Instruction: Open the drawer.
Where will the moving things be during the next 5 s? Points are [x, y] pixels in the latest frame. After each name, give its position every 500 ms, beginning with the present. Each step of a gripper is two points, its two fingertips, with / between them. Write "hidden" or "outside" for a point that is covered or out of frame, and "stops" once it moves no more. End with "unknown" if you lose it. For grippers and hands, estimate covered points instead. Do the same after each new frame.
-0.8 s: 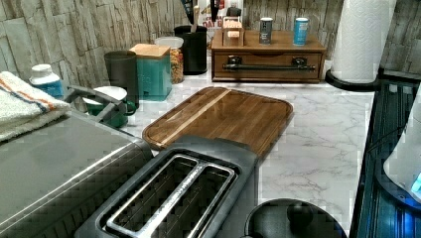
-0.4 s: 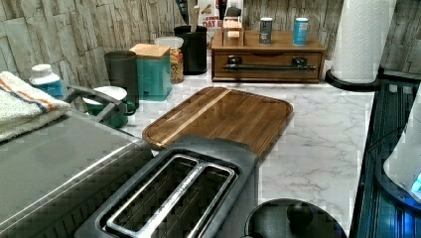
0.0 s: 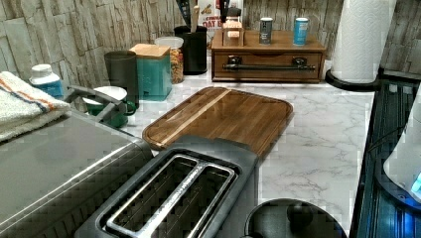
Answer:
robot gripper: [189, 25]/[223, 22] [216, 36]/[241, 29] [251, 48]/[263, 40] [268, 53]/[277, 47] [269, 50]/[273, 43] [270, 63]/[269, 54] [271, 70]/[268, 59] [273, 67]/[272, 57] [274, 70]/[272, 59] [268, 79]/[268, 69] [264, 83]/[265, 74]

